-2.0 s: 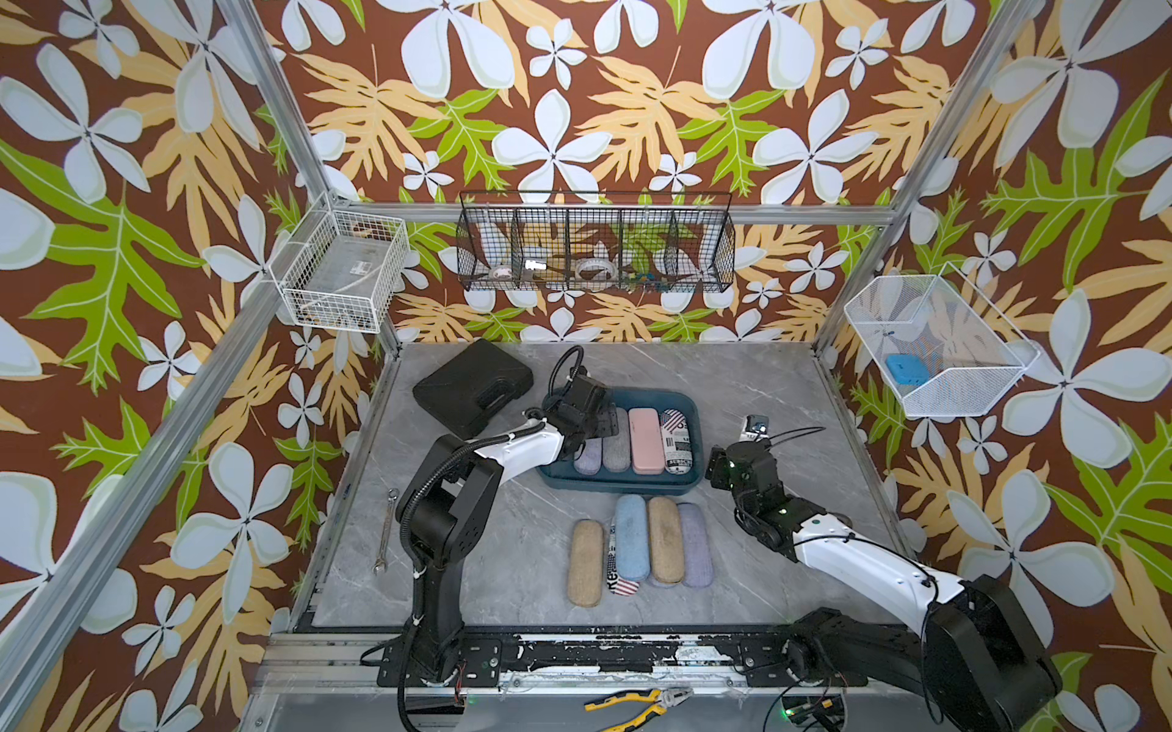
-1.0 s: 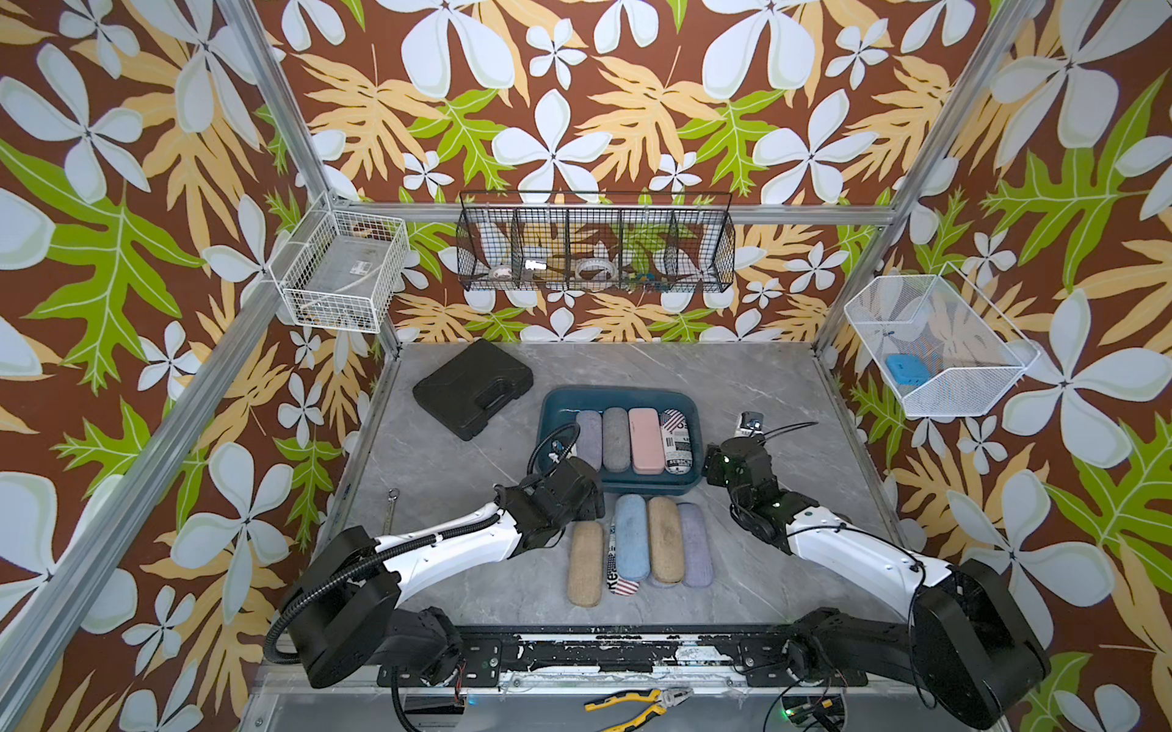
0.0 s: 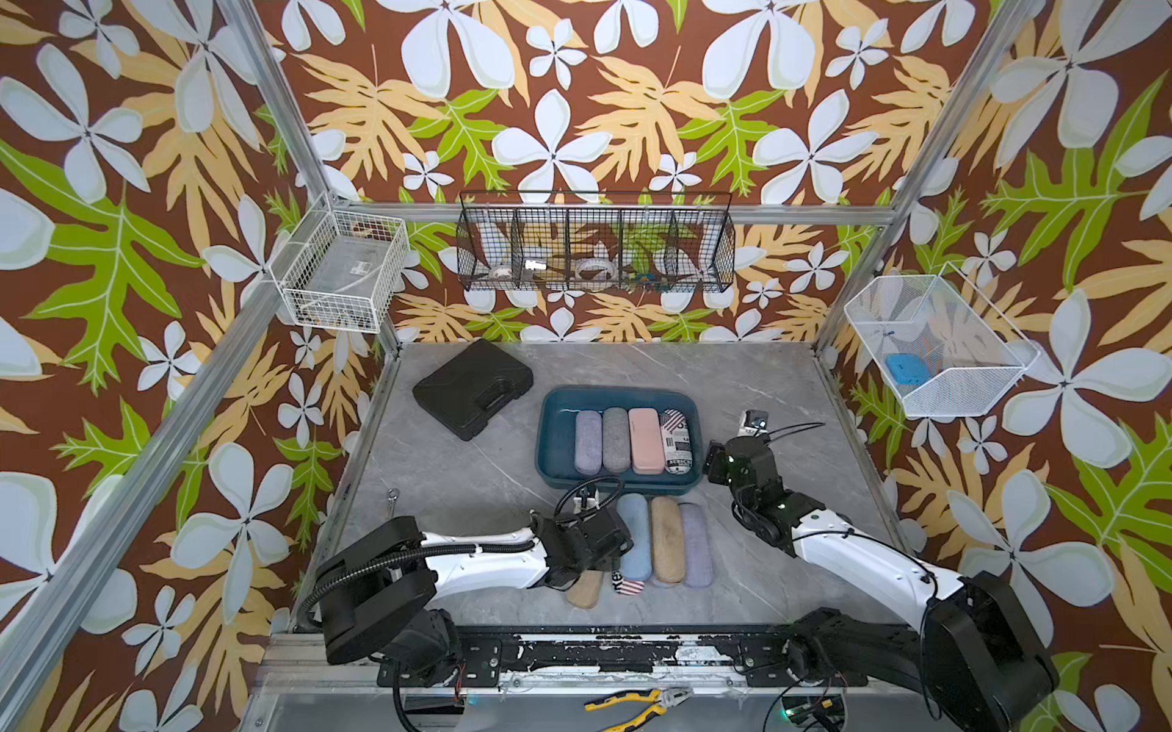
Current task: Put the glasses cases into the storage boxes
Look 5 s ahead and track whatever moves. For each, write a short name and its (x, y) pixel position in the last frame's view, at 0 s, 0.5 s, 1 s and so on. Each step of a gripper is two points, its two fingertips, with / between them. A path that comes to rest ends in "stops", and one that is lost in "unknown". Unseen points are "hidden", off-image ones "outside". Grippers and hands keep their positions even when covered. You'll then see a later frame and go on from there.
tan glasses case: (593, 565) (589, 570) (585, 572) (587, 567) (594, 529) (594, 479) (590, 437) (575, 430) (567, 433) stops
robot's left gripper: (578, 542)/(615, 545) (571, 549)/(606, 552) (565, 553)/(600, 556) (570, 551)/(599, 553) (581, 510)/(612, 512) (564, 456)/(594, 455) (574, 417)/(603, 415) (557, 412)/(584, 412) (552, 412)/(578, 413) stops

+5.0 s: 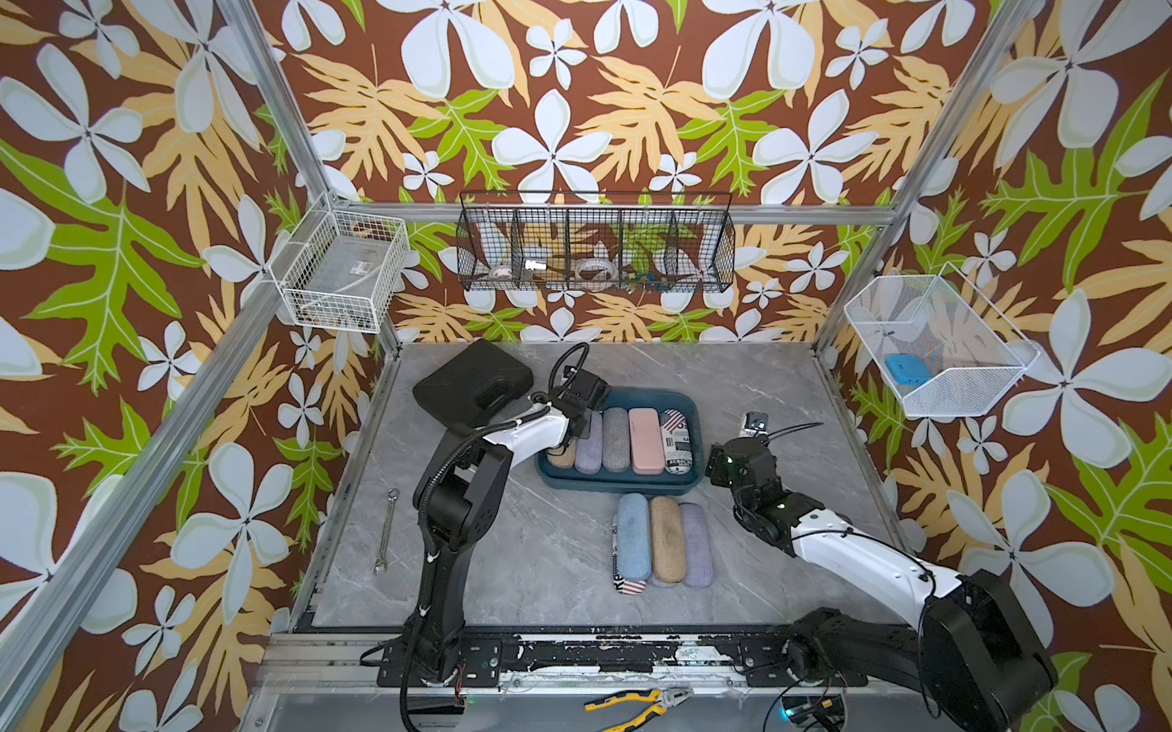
robot's left gripper: (551, 418)/(577, 421) (553, 404)/(582, 406) (554, 399)/(585, 397) (552, 407)/(590, 405) (542, 421)/(585, 418) (539, 434)/(579, 431) (543, 439)/(581, 436) (543, 445)/(581, 442) (542, 452)/(580, 449) stops
robot's right gripper: (715, 446)/(751, 453) (716, 445)/(751, 452) (706, 447)/(740, 452) (701, 471)/(739, 473) (702, 498)/(739, 501) (685, 502)/(721, 502) (667, 502)/(703, 503) (648, 517)/(686, 516) (647, 525)/(681, 524) (651, 526)/(680, 526) (656, 513)/(686, 513)

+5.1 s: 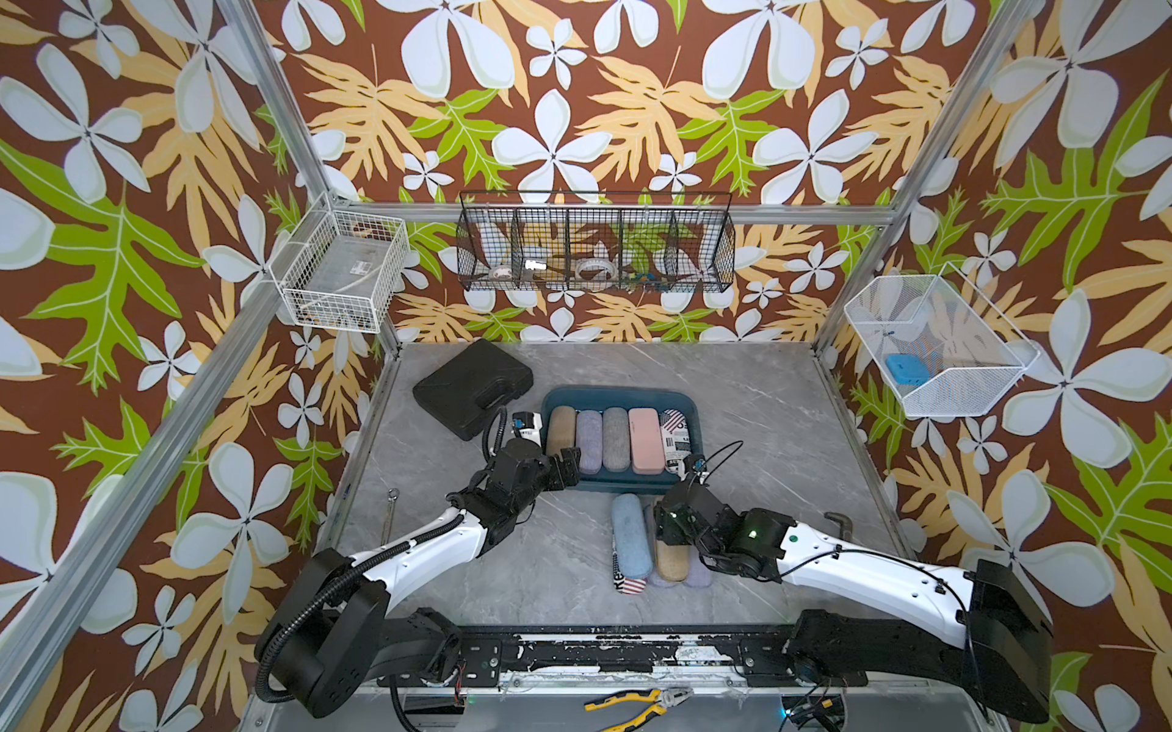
tan glasses case: (670, 536) (670, 538) (670, 538) (673, 537) (686, 516) (683, 465) (664, 432) (665, 426) (670, 429) (675, 431) (679, 435)
robot's right gripper: (655, 511)/(688, 511) (652, 526)/(687, 525) (652, 529)/(682, 528) (655, 527)/(681, 527) (667, 510)/(692, 511) (671, 457)/(697, 457) (648, 415)/(673, 413) (657, 422)/(682, 419) (664, 427)/(689, 424) (665, 426)/(697, 423) (669, 405)/(704, 404)

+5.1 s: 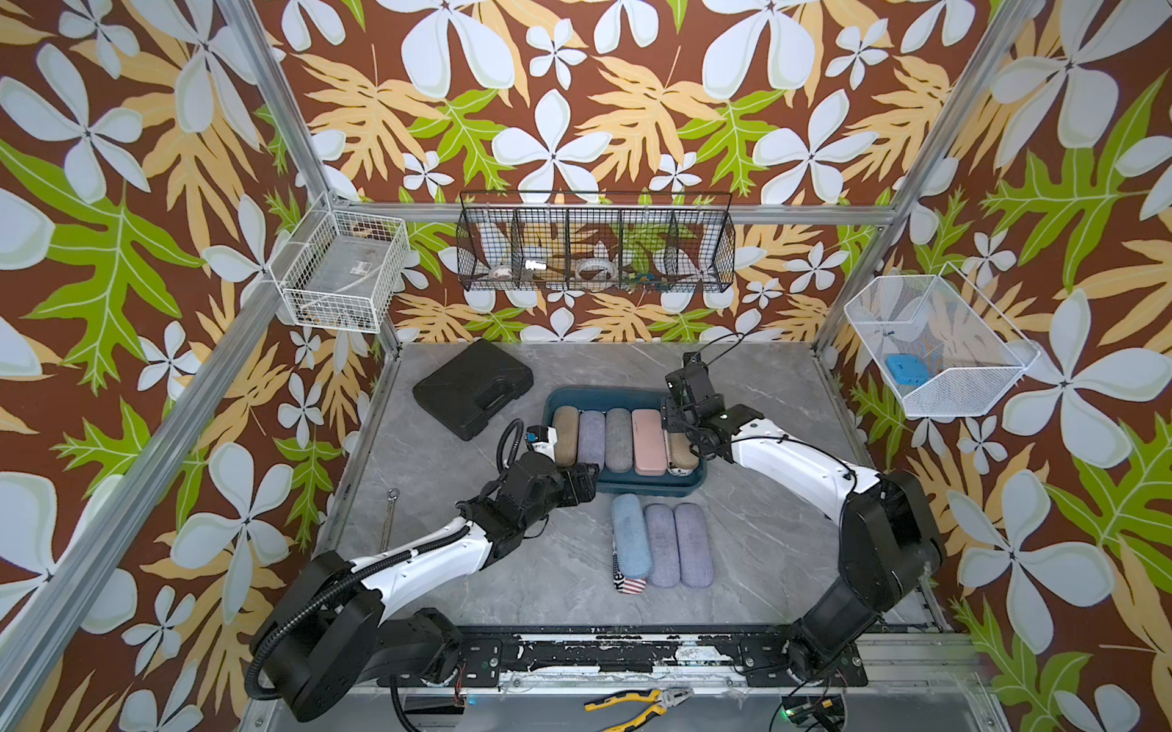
light blue glasses case: (632, 536) (632, 536) (631, 536) (628, 536) (625, 536) (620, 529) (628, 491) (640, 444) (646, 443) stops
robot's left gripper: (561, 473)/(597, 468) (594, 492)/(631, 487) (607, 512)/(649, 514) (613, 525)/(651, 528) (613, 524)/(643, 527) (606, 519)/(637, 521) (615, 475)/(647, 477) (628, 427)/(658, 426) (639, 420)/(668, 420) (640, 428)/(668, 427) (640, 433)/(668, 432)
robot's right gripper: (670, 405)/(705, 403) (693, 425)/(730, 425) (720, 435)/(757, 439) stops

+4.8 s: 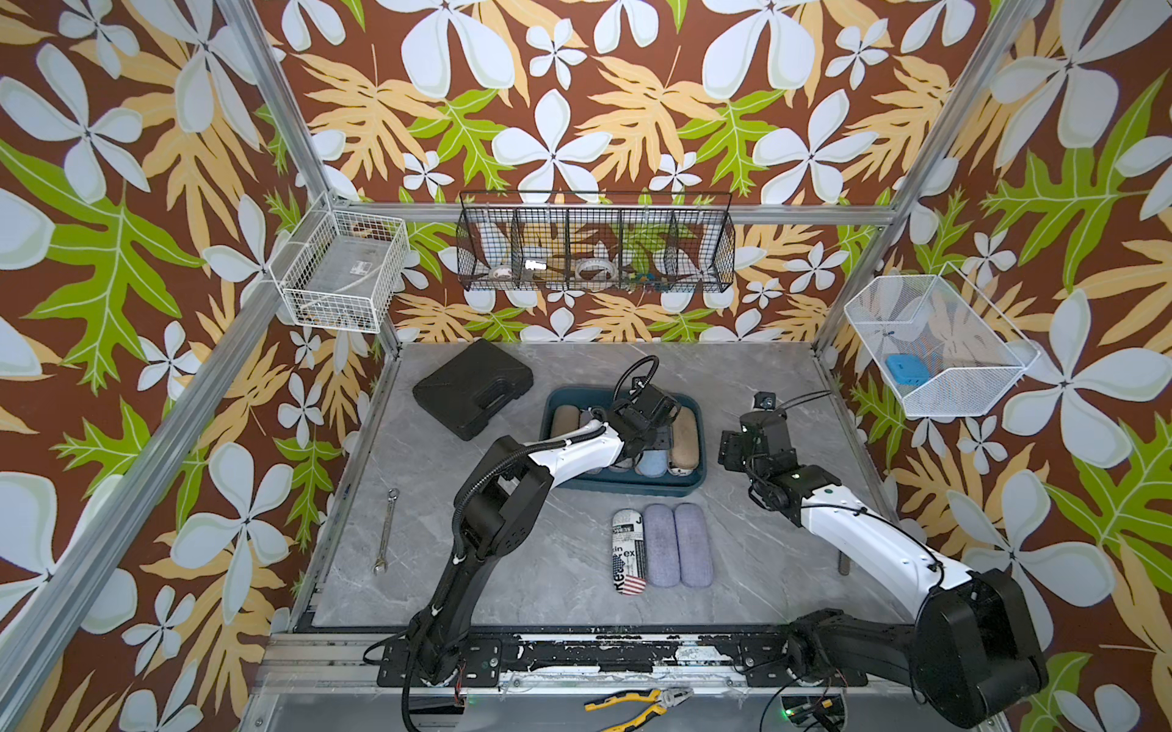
robot's left gripper: (640, 432)/(668, 431) (638, 430)/(670, 428) (631, 424)/(665, 421) (607, 478)/(645, 480) (598, 523)/(638, 531) (607, 534)/(645, 544) (611, 535)/(645, 544) (599, 536)/(633, 547) (599, 537)/(628, 548) (598, 525)/(629, 535) (589, 525)/(629, 536)

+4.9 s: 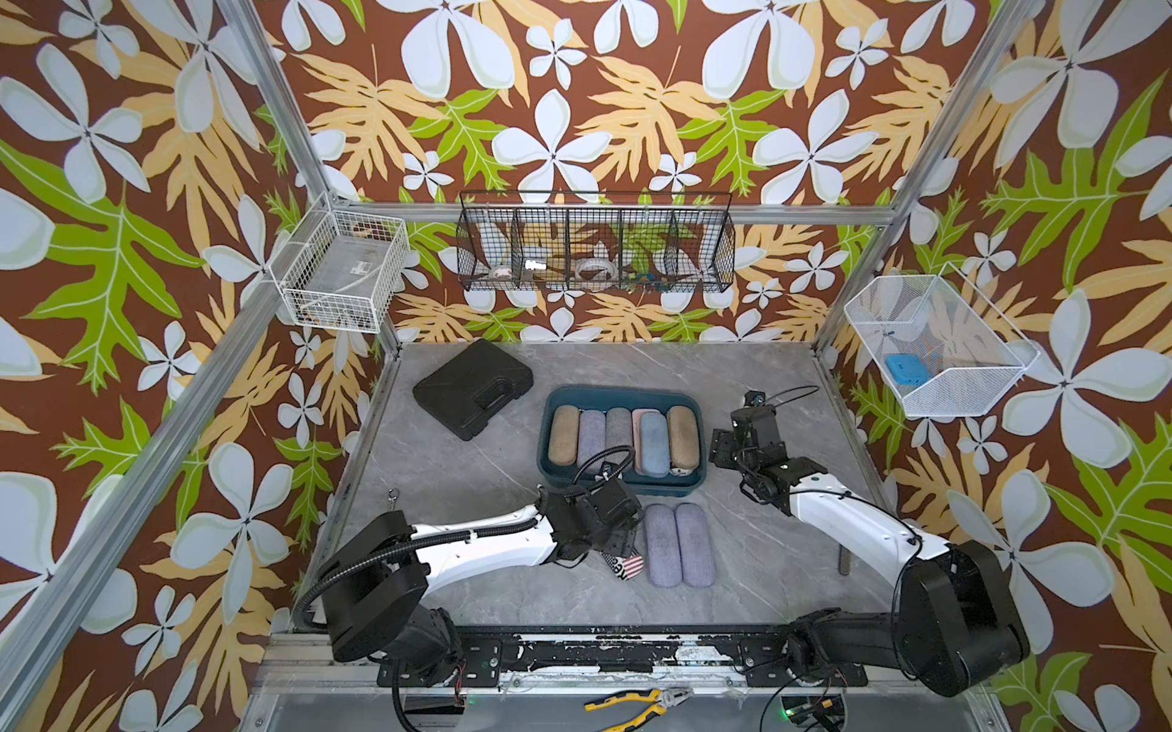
flag and newsprint glasses case: (615, 542) (610, 549) (609, 549) (607, 547) (605, 534) (615, 479) (625, 439) stops
robot's left gripper: (591, 522)/(630, 534) (588, 532)/(629, 539) (592, 536)/(627, 542) (595, 534)/(624, 539) (590, 520)/(620, 525) (600, 460)/(632, 461) (617, 416)/(646, 416) (612, 422)/(640, 421) (607, 430)/(636, 429) (609, 425)/(640, 423) (601, 420)/(636, 417)

